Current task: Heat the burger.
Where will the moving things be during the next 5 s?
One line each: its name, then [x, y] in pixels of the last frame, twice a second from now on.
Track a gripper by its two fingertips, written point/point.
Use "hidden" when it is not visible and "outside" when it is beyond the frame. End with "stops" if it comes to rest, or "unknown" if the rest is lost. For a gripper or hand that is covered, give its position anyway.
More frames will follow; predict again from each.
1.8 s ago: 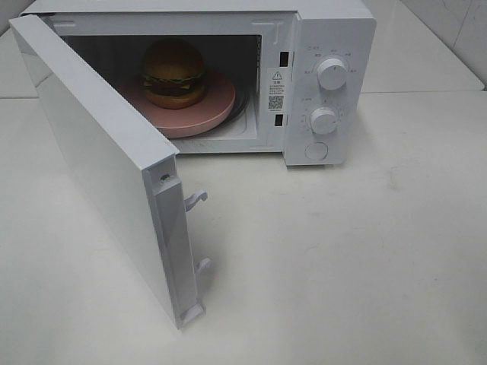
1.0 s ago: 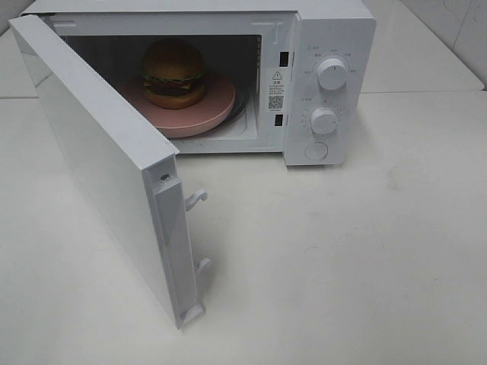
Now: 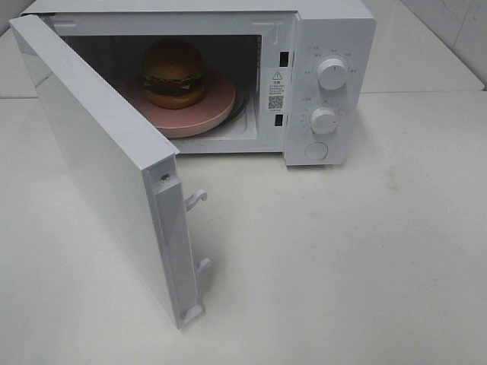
white microwave door: [114, 163] [114, 163] [114, 163] [114, 163] [114, 163] [114, 163] [115, 163] [118, 161] [127, 153] [158, 109] [161, 96]
left gripper: outside outside outside outside outside outside outside outside [90, 165]/[78, 114] [164, 141]/[148, 94] [218, 118]/[197, 77]

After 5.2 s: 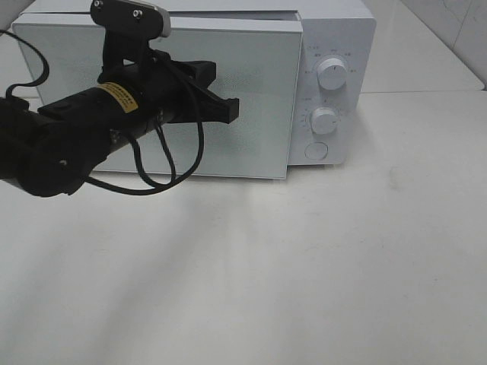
left gripper: [237, 109]/[214, 70] [261, 93]/[234, 60] [294, 94]/[268, 58] [304, 92]/[277, 59] [299, 98]/[269, 68] [284, 126]/[271, 90] [245, 188]/[251, 138] [171, 188]/[179, 130] [36, 172]/[24, 104] outside outside

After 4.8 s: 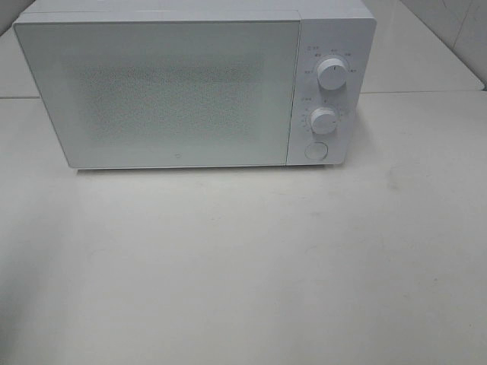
right gripper: outside outside outside outside outside outside outside outside [466, 90]/[468, 70] [445, 129]/[439, 93] [409, 157]/[415, 118]

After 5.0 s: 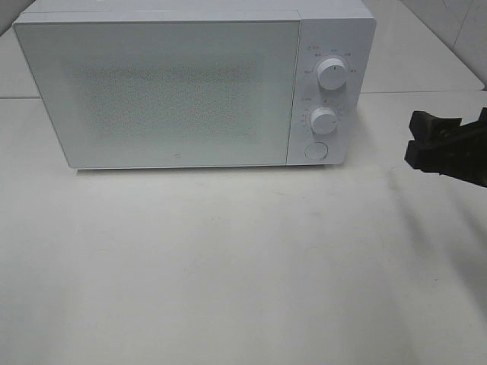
right gripper: [409, 157]/[415, 118] [359, 173]/[377, 137] [315, 170]/[339, 138] [293, 138]/[334, 128] [293, 112]/[346, 115] [294, 119]/[347, 121] [300, 119]/[342, 121] [308, 119]/[337, 121] [308, 119]/[337, 121] [309, 117]/[337, 123] [312, 113]/[335, 127]

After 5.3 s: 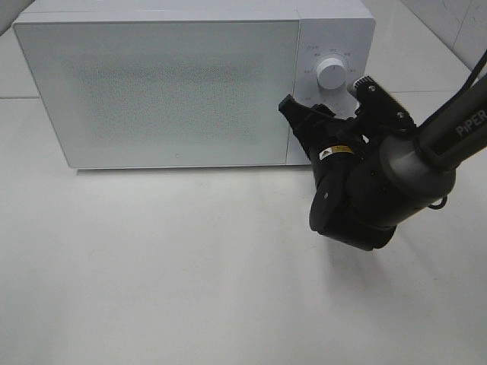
right gripper: [315, 110]/[334, 130] [323, 107]/[326, 134] [329, 108]/[319, 133] [335, 112]/[313, 131] [337, 108]/[312, 135] [339, 105]/[311, 139] [329, 107]/[303, 144] [301, 119]/[284, 149] [273, 155]/[271, 178] [269, 212]/[283, 208] [313, 232]/[336, 191]

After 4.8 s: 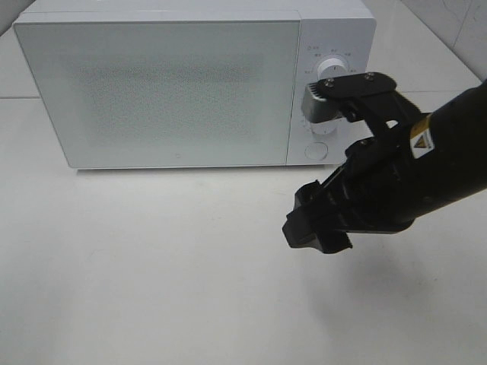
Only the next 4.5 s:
right gripper: [289, 232]/[306, 195] [325, 232]/[351, 189] outside outside outside outside outside outside outside [431, 67]/[460, 103]

